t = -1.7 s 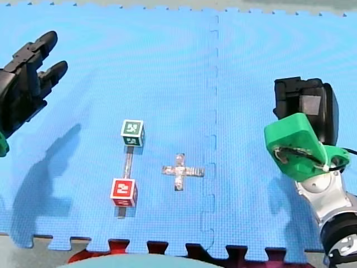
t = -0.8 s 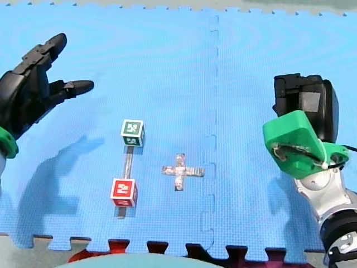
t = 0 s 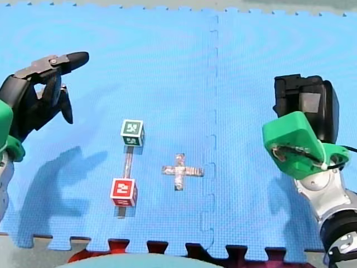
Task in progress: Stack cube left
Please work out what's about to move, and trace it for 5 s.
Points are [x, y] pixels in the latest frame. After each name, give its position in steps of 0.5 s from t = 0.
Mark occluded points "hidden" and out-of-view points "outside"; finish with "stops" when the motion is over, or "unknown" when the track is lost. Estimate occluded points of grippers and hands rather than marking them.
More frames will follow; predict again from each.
robot's left hand: [62, 98] [71, 114] [63, 130] [71, 145] [83, 172] [91, 180] [101, 191] [97, 196] [99, 193] [100, 193] [90, 201]
robot's right hand: [267, 99] [267, 100] [265, 101] [265, 100] [265, 99] [265, 99] [266, 98] [267, 99] [268, 99] [270, 97] [271, 91]

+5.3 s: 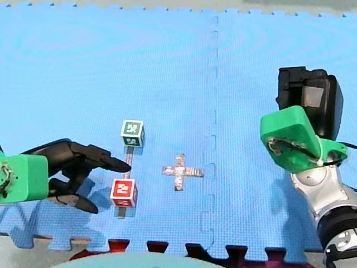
red cube: [124, 193] [124, 193] [125, 196] [125, 197] [124, 197] [127, 193] [138, 175] [145, 165] [160, 147] [166, 142] [167, 141]
robot's left hand: [82, 206] [87, 206] [100, 214] [107, 214] [110, 209] [113, 204] [122, 189] [129, 176] [143, 160] [151, 155] [155, 151]
robot's right hand: [270, 90] [269, 90] [269, 92] [268, 93] [267, 93] [268, 94] [266, 95] [262, 96] [261, 98] [261, 96] [260, 94]

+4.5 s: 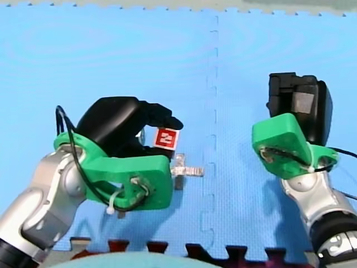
red cube: [166, 142] [167, 141] [168, 139] [168, 138] [172, 151] [171, 157] [175, 166] [176, 164] [174, 162] stops
robot's left hand: [151, 155] [155, 151] [158, 154] [157, 150] [159, 163] [155, 166] [159, 176] [164, 177] [162, 173] stops
robot's right hand: [261, 96] [260, 94] [260, 94] [259, 91] [258, 91] [257, 90] [256, 90] [254, 89] [252, 90] [251, 89] [248, 89]

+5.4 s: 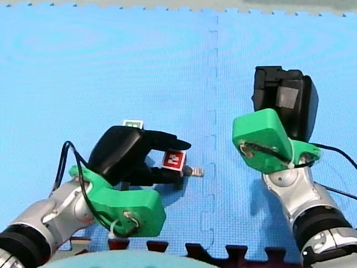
red cube: [174, 164] [175, 170] [172, 171] stops
robot's left hand: [162, 173] [162, 179] [161, 184] [159, 186] [158, 187] [151, 179] [143, 174] [129, 162] [100, 132] [96, 137] [87, 136]
robot's right hand: [246, 88] [244, 87] [241, 85] [240, 87] [239, 87] [240, 88] [239, 89] [239, 93] [249, 100] [250, 101] [256, 101]

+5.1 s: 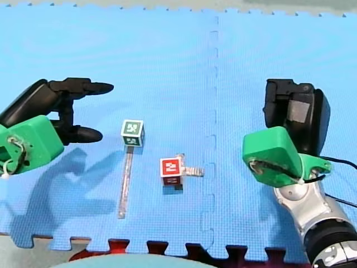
robot's left hand: [87, 135] [94, 136] [102, 137] [101, 143] [98, 154] [98, 154] [101, 161] [102, 162] [100, 155] [108, 154] [116, 159]

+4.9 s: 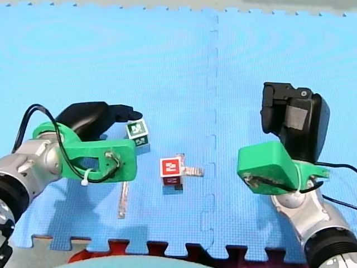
green cube: [137, 133] [138, 135] [138, 139] [137, 145] [134, 133] [129, 103] [128, 89] [138, 99] [151, 114] [159, 123] [160, 134]
robot's left hand: [113, 157] [120, 159] [122, 158] [124, 157] [123, 156] [116, 111] [113, 95] [117, 111] [133, 124] [143, 131] [146, 145]
robot's right hand: [254, 103] [254, 106] [254, 107] [254, 108] [254, 108] [255, 111] [254, 112] [254, 112] [256, 111] stops

